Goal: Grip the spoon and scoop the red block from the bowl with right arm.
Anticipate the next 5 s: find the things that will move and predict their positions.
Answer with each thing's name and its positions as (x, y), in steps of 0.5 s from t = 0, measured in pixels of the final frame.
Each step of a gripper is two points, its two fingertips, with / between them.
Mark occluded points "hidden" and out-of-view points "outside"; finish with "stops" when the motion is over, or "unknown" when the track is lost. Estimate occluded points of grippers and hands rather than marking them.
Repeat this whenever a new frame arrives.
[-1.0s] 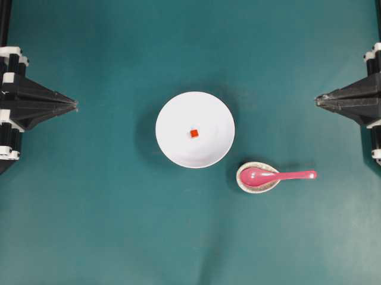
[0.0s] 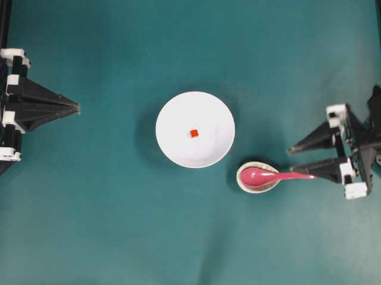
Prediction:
pink spoon: (273, 176) (273, 176) (273, 176) (272, 176) (271, 174) (263, 167) (245, 155) (226, 144) (214, 135) (211, 131) (200, 141)
small red block: (194, 134) (194, 134) (194, 134) (194, 134) (194, 134) (194, 134) (194, 134) (194, 134) (193, 135) (189, 137) (182, 132)
right gripper: (288, 151)/(291, 169) (292, 161)/(294, 178) (295, 164)/(296, 179) (295, 162)/(296, 176) (293, 163)/(294, 175) (286, 161)/(286, 170) (268, 149)/(268, 157) (250, 138)/(250, 144) (237, 130)/(237, 135) (229, 127)/(230, 131) (217, 135)/(218, 140)

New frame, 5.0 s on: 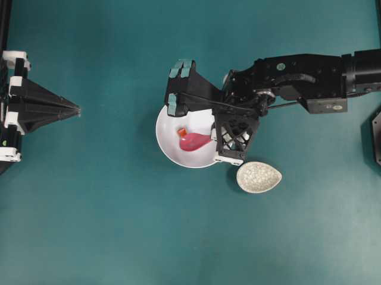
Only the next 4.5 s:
pink spoon: (200, 141) (212, 139) (212, 130) (205, 127) (193, 128) (194, 129) (202, 131) (202, 127) (201, 123) (201, 119)
small red block: (182, 132) (193, 127) (190, 127) (182, 127) (171, 127) (175, 127) (185, 127) (186, 123) (186, 119) (185, 115)
right gripper: (217, 135)/(217, 140) (230, 135)/(230, 139) (230, 126)/(231, 131) (223, 123)/(224, 128) (212, 124)/(213, 129) (215, 126)/(215, 132) (228, 129)/(227, 136) (231, 125)/(230, 132) (233, 119)/(232, 128) (235, 114)/(233, 124)

